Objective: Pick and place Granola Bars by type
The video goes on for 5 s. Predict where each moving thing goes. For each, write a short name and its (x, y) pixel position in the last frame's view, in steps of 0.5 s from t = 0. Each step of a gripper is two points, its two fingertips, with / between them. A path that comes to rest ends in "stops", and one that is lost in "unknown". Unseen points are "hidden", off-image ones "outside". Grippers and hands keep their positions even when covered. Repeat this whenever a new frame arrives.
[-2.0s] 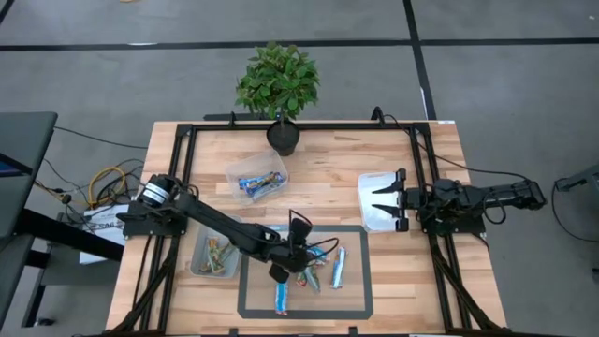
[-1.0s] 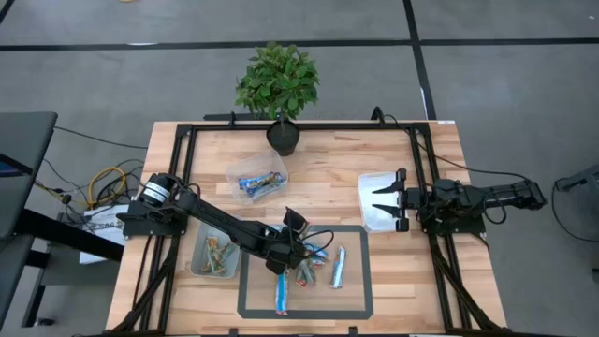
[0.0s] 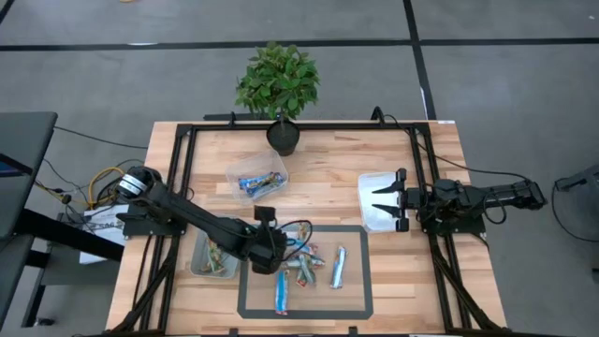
blue granola bar: (286, 241) (272, 242) hidden hidden hidden hidden hidden hidden hidden hidden (229, 246)
robot's left gripper: (278, 236)/(278, 236) (261, 244)/(261, 244) (248, 238)/(248, 238) (223, 242)/(223, 242) (218, 241)/(218, 241) (198, 226)/(198, 226) (206, 236)/(206, 238) (218, 245)/(222, 257) (215, 247)/(220, 261) (221, 256)/(224, 270) (232, 262)/(231, 277)

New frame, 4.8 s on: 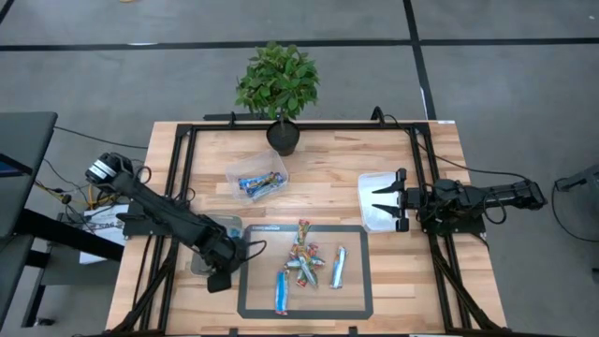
robot's left gripper: (225, 263)/(226, 278) (236, 256)/(233, 272) (250, 245)/(245, 260) (275, 250)/(271, 265) (299, 254)/(296, 269) (310, 254)/(302, 266) (308, 259)/(303, 267) (302, 256)/(302, 257) (264, 253)/(265, 254) (224, 245)/(225, 245) (210, 242)/(210, 243)

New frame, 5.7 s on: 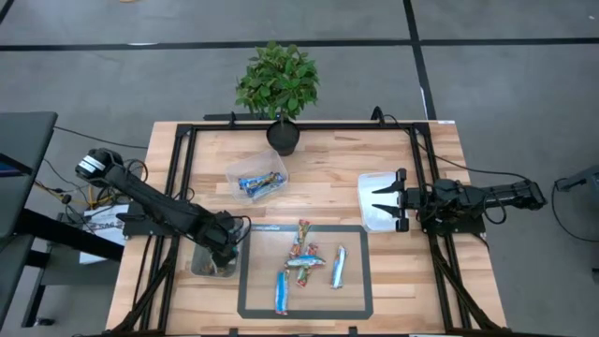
blue and silver granola bar: (306, 261) (306, 261) (306, 261) (306, 261) (306, 261) (306, 261) (314, 262) (332, 242) (352, 215) (367, 198) (371, 195)
robot's left gripper: (218, 242)/(222, 246) (220, 240)/(224, 251) (232, 250)/(232, 262) (276, 258)/(273, 271) (303, 257)/(299, 269) (302, 255)/(299, 268) (308, 261)/(307, 266) (333, 240)/(332, 243) (351, 208)/(350, 210) (360, 191)/(359, 192) (368, 190)/(364, 193)

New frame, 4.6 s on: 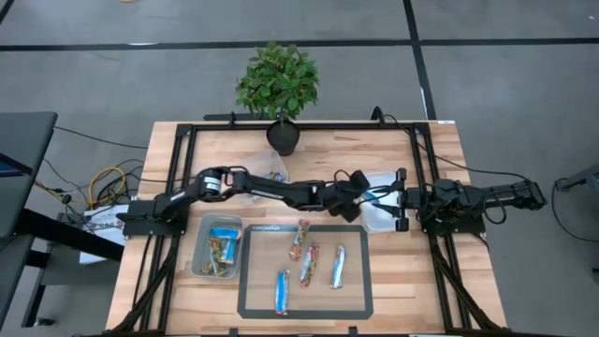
robot's left gripper: (363, 188)/(362, 190) (369, 192)/(364, 196) (374, 190)/(366, 199) (355, 179)/(349, 190) (321, 208)/(320, 223) (298, 226)/(306, 240) (294, 231)/(304, 243) (296, 234)/(306, 245) (299, 233)/(305, 240) (316, 231)/(318, 234) (351, 209)/(352, 212)

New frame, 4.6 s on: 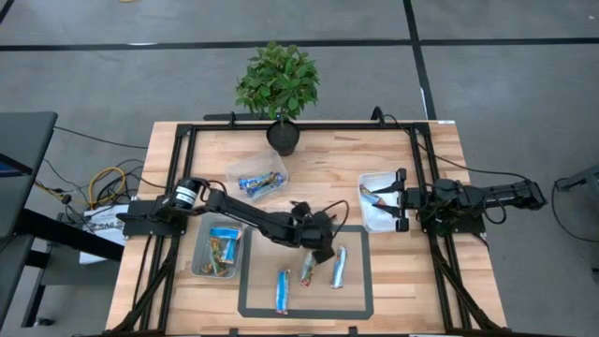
red and green granola bar: hidden (354, 202) (358, 204) (370, 201) (379, 200) stops
robot's left gripper: (323, 228)/(325, 231) (352, 206)/(354, 209) (354, 202)/(356, 204) (370, 202)/(371, 204) (376, 197)/(377, 200) (376, 195)/(377, 206) (361, 208)/(361, 222) (325, 248)/(324, 261) (312, 251)/(318, 263) (308, 256)/(317, 266) (306, 259)/(316, 267)

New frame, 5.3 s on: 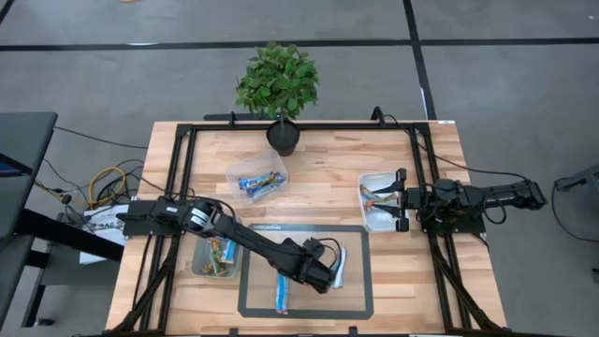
red and green granola bar: (309, 265) hidden hidden (357, 202) (368, 195) (373, 191) stops
robot's left gripper: (305, 260)/(315, 268) (309, 259)/(314, 264) (331, 232)/(333, 233) (356, 203)/(357, 204) (368, 196)/(369, 197) (370, 190)/(373, 196) (358, 191)/(365, 207) (338, 217)/(343, 235) (299, 245)/(305, 262) (280, 273)/(287, 290) (287, 269)/(275, 284)

